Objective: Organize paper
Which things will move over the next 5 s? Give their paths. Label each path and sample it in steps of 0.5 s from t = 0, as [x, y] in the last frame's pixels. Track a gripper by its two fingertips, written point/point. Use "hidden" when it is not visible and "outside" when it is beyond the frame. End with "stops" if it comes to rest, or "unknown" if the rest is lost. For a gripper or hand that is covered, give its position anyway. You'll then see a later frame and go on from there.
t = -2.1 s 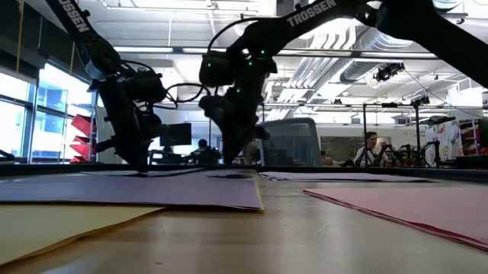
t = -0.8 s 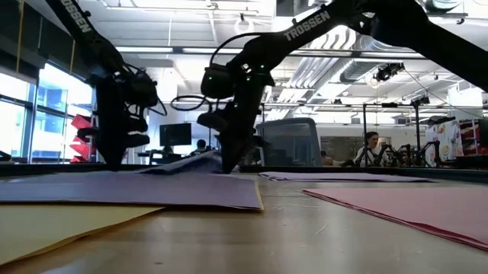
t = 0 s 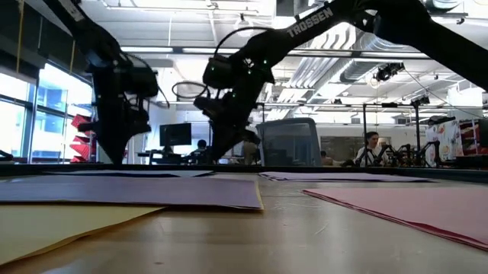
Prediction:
light blue paper sheet: [134, 174] [148, 174] [156, 174] [156, 174] [155, 173] [154, 170] [154, 168] [155, 174] stops
robot's left gripper: [118, 164]/[118, 164] [131, 173]/[131, 173] [94, 147]/[94, 147] [64, 175]/[64, 175] [69, 176]/[69, 176] [83, 175]/[83, 175] [87, 175]/[87, 175] [87, 174]/[87, 174] [85, 162]/[85, 162] [112, 133]/[112, 133] [121, 102]/[121, 102]
robot's right gripper: [212, 158]/[212, 158] [226, 111]/[226, 111] [245, 131]/[245, 131] [248, 170]/[248, 170] [241, 180]/[241, 180] [240, 180]/[240, 180] [230, 179]/[230, 179] [236, 178]/[236, 178] [240, 168]/[240, 168] [235, 135]/[235, 135] [263, 90]/[263, 90]

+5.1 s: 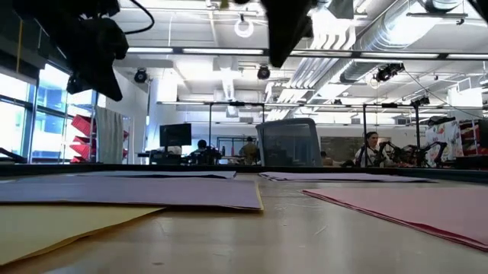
purple paper sheet: [131, 190] [131, 190] [131, 190] [131, 190] [131, 190] [131, 190] [131, 190] [128, 186] [125, 183] [122, 180] hidden
yellow paper stack: [131, 193] [131, 193] [131, 193] [131, 193] [131, 193] [131, 193] [131, 193] [130, 189] [129, 186] [130, 180] [138, 161]
robot's left gripper: [120, 99]/[120, 99] [108, 90]/[108, 90] [137, 52]/[137, 52] [92, 77]/[92, 77] [63, 94]/[63, 94] [72, 173]/[72, 173] [75, 117]/[75, 117] [91, 119]/[91, 119] [95, 176]/[95, 176] [107, 115]/[107, 115] [130, 77]/[119, 67]
robot's right gripper: [275, 69]/[276, 70] outside outside outside/[260, 9] [213, 79]/[218, 92] [216, 147]/[221, 151] [175, 129]/[169, 137] [203, 231]/[194, 195] [202, 218]/[205, 210] [183, 142]/[183, 142] [171, 109]/[171, 109]

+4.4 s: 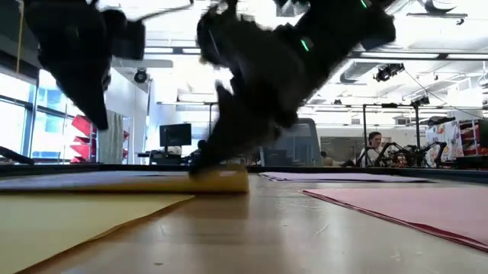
purple paper sheet: [122, 180] hidden hidden hidden [133, 172] [134, 172] [136, 172] [134, 173] [131, 174] stops
yellow paper stack: [128, 183] [136, 165] [139, 155] [133, 157] [128, 158] [129, 158] [131, 159] [128, 161] [123, 163] [120, 166] [117, 168]
robot's left gripper: [104, 130]/[104, 130] [129, 71]/[124, 66] [141, 130]/[115, 114] [113, 147]/[112, 147] [101, 155]/[101, 155] [105, 155]/[105, 155] [111, 155]/[111, 155] stops
robot's right gripper: [192, 174]/[192, 174] [172, 111]/[172, 111] [160, 96]/[160, 96] [165, 99]/[165, 99] [219, 143]/[228, 156] [184, 88]/[192, 104] [179, 100]/[187, 116] [186, 119]/[197, 135] [180, 135]/[192, 153] [164, 115]/[176, 137] [178, 137]/[191, 155]

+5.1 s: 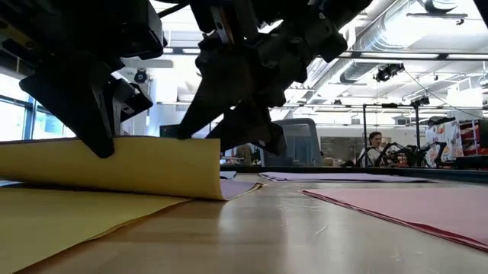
robot's right gripper: [181, 139]/[194, 157] [180, 129]/[192, 150] [180, 130]/[191, 150] [190, 132]/[199, 152] [189, 128]/[197, 149] [190, 137]/[199, 155] [176, 123]/[186, 143] [195, 148]/[205, 164] [191, 139]/[200, 157] [200, 136]/[206, 154] [208, 145]/[212, 161]

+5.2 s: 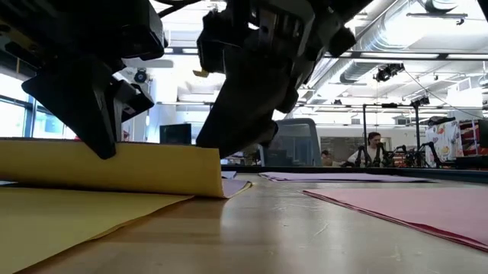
purple paper sheet: [127, 177] [127, 177] [126, 174] [178, 142] [230, 109] [272, 87] [291, 97] [299, 126] [321, 156] [334, 174] [334, 176]
yellow paper stack: [114, 168] [114, 167] [113, 164] [111, 171] [108, 178] [107, 182] stops
robot's left gripper: [114, 157]/[114, 157] [117, 156]/[117, 156] [121, 149]/[121, 149] [152, 25]/[149, 19] [160, 4]/outside [165, 12]/[162, 3] [195, 40]/[193, 36] [209, 53]/[209, 52] [219, 63]/[221, 61] [253, 86]/[256, 85] [260, 106]/[263, 105]
robot's right gripper: [202, 148]/[205, 161] [200, 158]/[206, 164] [196, 160]/[198, 161] [238, 100]/[238, 100] [275, 4]/[275, 4] [290, 23]/[290, 23] [283, 21]/[283, 21] [301, 86]/[301, 86] [377, 143]/[377, 143] [409, 162]/[409, 162] [419, 175]/[419, 175]

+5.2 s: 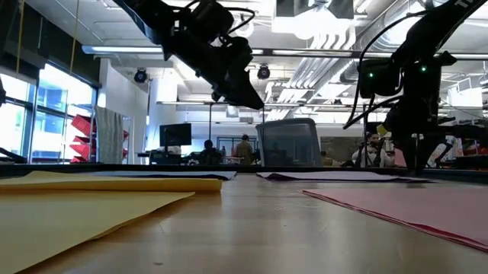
robot's left gripper: [260, 106]/[263, 105] [254, 114]/[257, 112] [251, 154]/[254, 152] [257, 178]/[257, 178] [257, 178]/[257, 178] [252, 145]/[252, 145] [277, 139]/[277, 139] [275, 148]/[275, 148] [273, 132]/[273, 132] [342, 144]/[342, 144] [345, 187]/[345, 187]
robot's right gripper: [418, 175]/[415, 175] [429, 157]/[409, 153] [414, 160]/[415, 158] [422, 182]/[422, 182] [420, 180]/[420, 180] [419, 164]/[419, 164] [401, 156]/[401, 156] [358, 179]/[358, 179] [350, 158]/[350, 158] [333, 166]/[333, 166] [329, 171]/[329, 171]

